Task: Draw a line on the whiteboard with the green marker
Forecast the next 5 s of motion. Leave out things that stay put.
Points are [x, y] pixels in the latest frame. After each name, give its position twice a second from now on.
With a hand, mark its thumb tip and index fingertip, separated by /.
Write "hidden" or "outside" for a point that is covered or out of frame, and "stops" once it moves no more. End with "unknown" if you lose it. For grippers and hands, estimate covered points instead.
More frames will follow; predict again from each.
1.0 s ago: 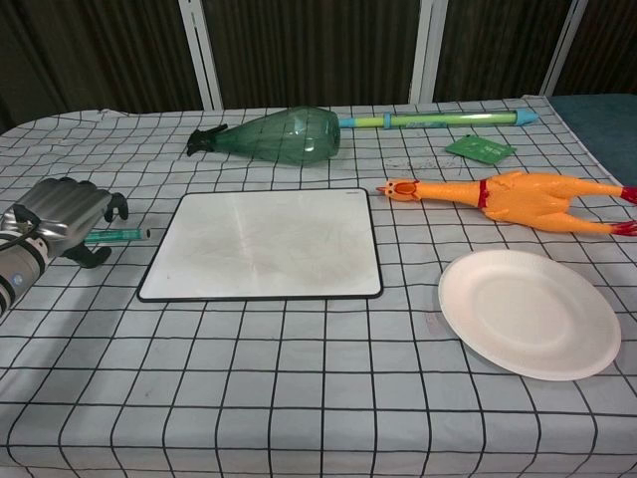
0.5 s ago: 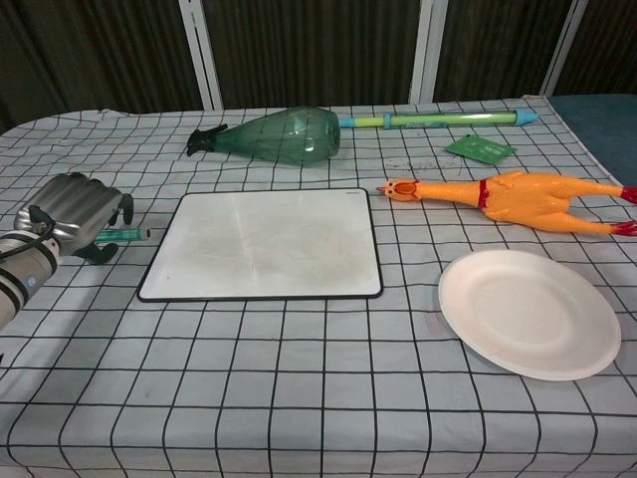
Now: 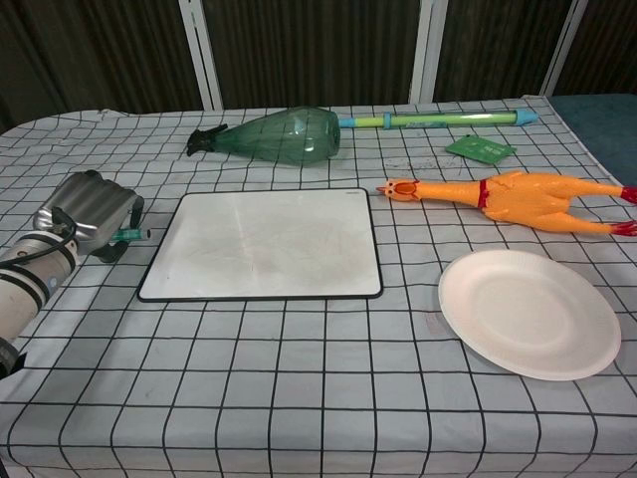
green marker: [111, 236] [111, 237] [120, 231] [162, 219] [279, 217] [296, 235] [289, 236] [280, 234] [268, 239] [260, 242] [244, 244]
five-fingered robot hand: [125, 244]/[133, 227] [126, 245]/[133, 229] [134, 237]/[138, 220] [177, 223]/[180, 202] [293, 219]/[295, 194] [313, 237]/[315, 214] [305, 237]/[307, 215] [295, 235]/[297, 213] [282, 240]/[284, 217] [274, 242]/[275, 220] [258, 244]/[260, 222]

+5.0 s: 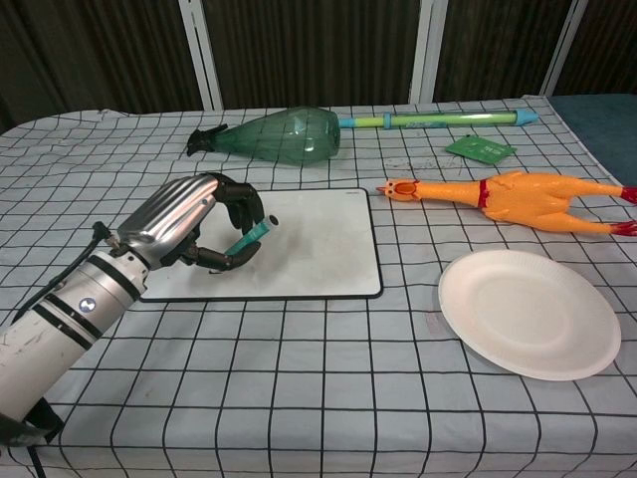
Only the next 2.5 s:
green marker: [244, 244] [219, 245] [211, 219] [106, 234] [68, 251] [72, 248]
five-fingered robot hand: [258, 244]/[260, 222] [234, 244]/[235, 223] [226, 220]/[227, 197] [121, 238]/[128, 219] [71, 259]/[86, 233] [46, 253]/[73, 185]

